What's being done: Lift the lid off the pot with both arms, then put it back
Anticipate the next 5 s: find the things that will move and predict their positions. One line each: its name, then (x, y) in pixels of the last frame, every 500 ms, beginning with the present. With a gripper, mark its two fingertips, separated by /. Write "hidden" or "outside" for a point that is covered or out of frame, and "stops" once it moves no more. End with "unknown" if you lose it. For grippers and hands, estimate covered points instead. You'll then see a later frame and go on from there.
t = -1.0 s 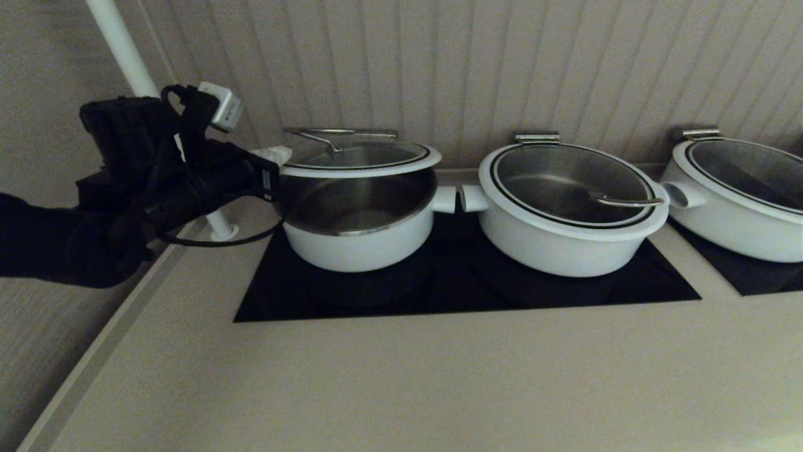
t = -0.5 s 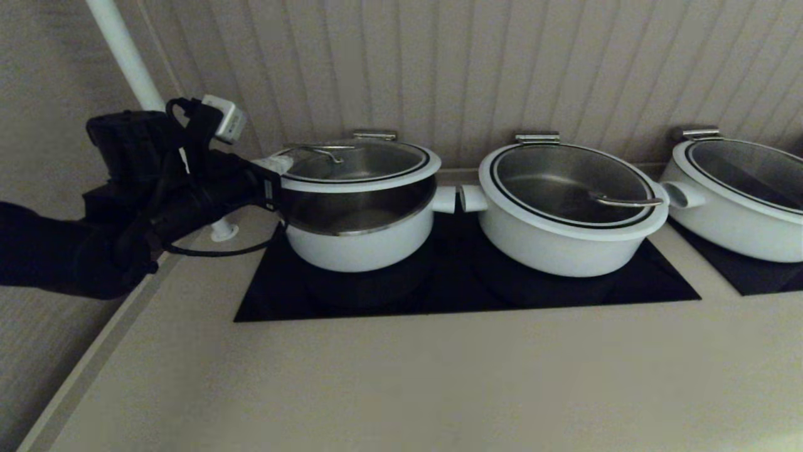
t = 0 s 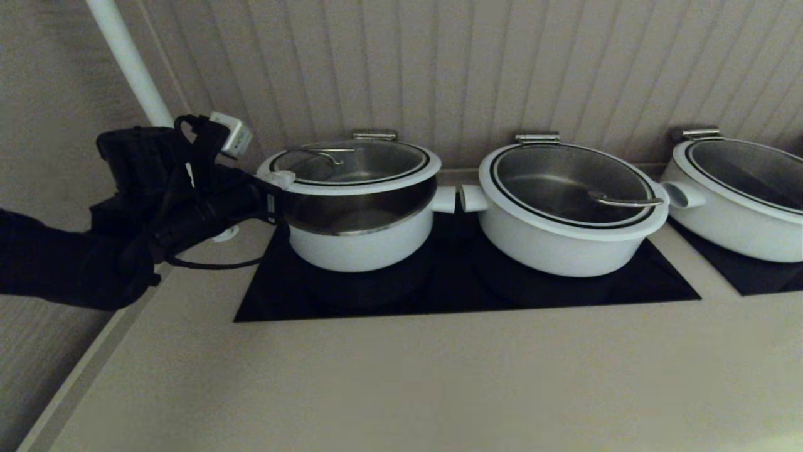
glass pot lid with white rim: (349, 167) (349, 170) (349, 172) (351, 181) (352, 186) stops
robot's left gripper: (292, 176)/(293, 176) (294, 180)/(295, 181) (295, 184)/(297, 185) (298, 198)/(300, 198) (301, 204)/(303, 205) (303, 214)/(304, 215) (300, 212)/(302, 213) (294, 219)/(295, 219) (279, 228)/(281, 228) (267, 207)/(269, 208) (237, 177)/(239, 178)

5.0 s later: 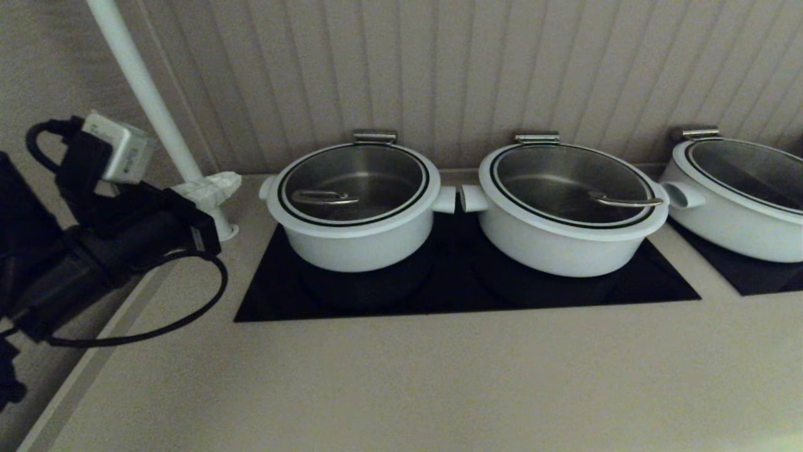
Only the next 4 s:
robot's left gripper: (237, 177)/(239, 178) (153, 195)/(156, 196) (34, 319)/(37, 320) (47, 445)/(50, 446) outside stops

